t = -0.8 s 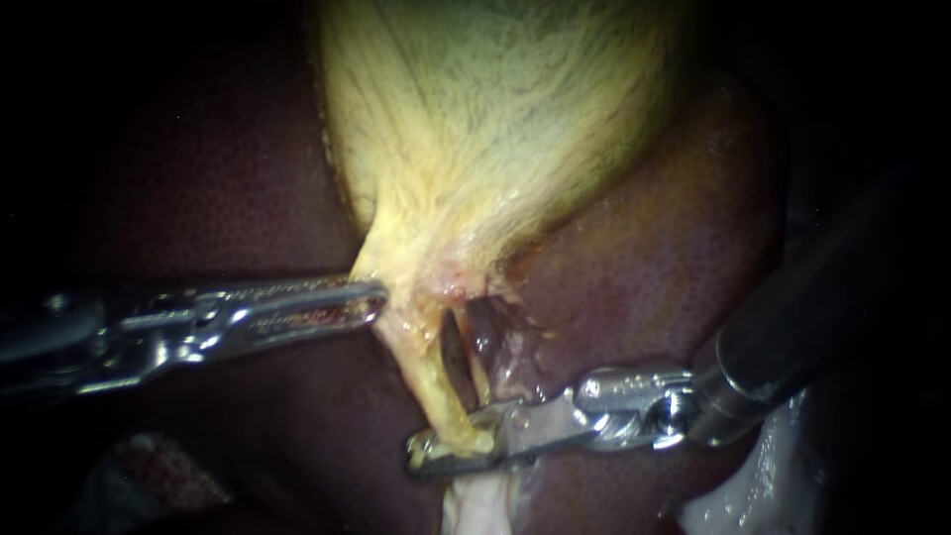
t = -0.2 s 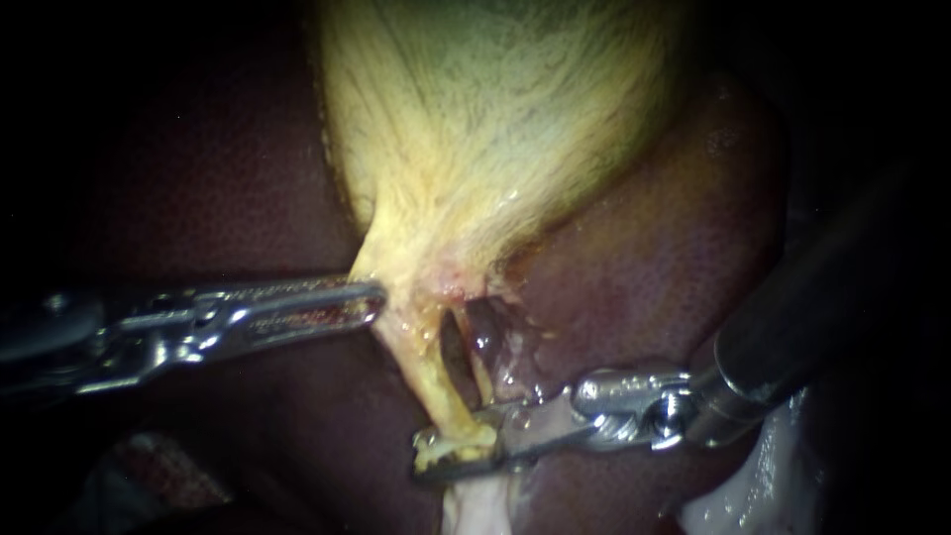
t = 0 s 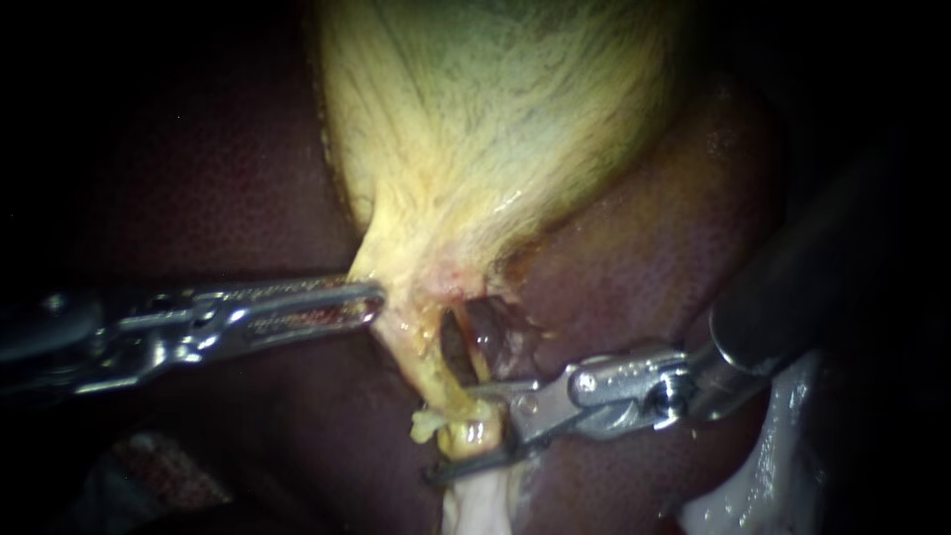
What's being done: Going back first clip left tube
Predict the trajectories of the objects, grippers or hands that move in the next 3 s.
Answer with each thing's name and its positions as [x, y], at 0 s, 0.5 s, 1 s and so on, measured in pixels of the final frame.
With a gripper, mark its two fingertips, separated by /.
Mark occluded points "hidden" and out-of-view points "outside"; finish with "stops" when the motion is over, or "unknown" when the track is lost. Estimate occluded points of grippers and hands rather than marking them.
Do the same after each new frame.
left gripper: [383, 293]/[380, 306] [377, 294]/[374, 308] [377, 291]/[374, 305] [398, 292]/[395, 306] [424, 290]/[421, 304] [446, 287]/[443, 301] [449, 288]/[446, 302]
right gripper: [432, 392]/[431, 479] [443, 348]/[444, 437] [519, 327]/[523, 422] [546, 312]/[552, 409] [566, 301]/[574, 401] [574, 299]/[581, 400] [575, 299]/[581, 400]

